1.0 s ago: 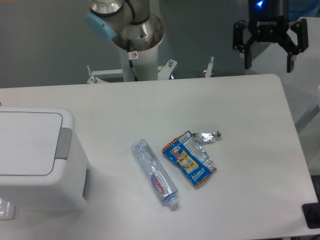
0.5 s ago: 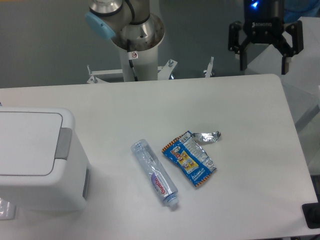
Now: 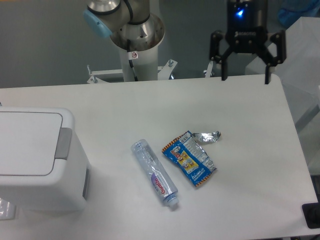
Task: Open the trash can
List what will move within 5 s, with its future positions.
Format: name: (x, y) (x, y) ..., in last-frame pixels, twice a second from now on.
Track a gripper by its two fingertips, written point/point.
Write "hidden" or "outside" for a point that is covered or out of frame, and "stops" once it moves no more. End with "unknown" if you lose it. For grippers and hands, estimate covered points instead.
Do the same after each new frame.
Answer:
gripper: (265, 82)/(226, 79) (228, 96)/(188, 92) (169, 119)/(129, 113) (125, 140)/(82, 136) (115, 146)/(74, 146) (110, 149)/(70, 151) (109, 150)/(69, 151) (107, 153)/(68, 154) stops

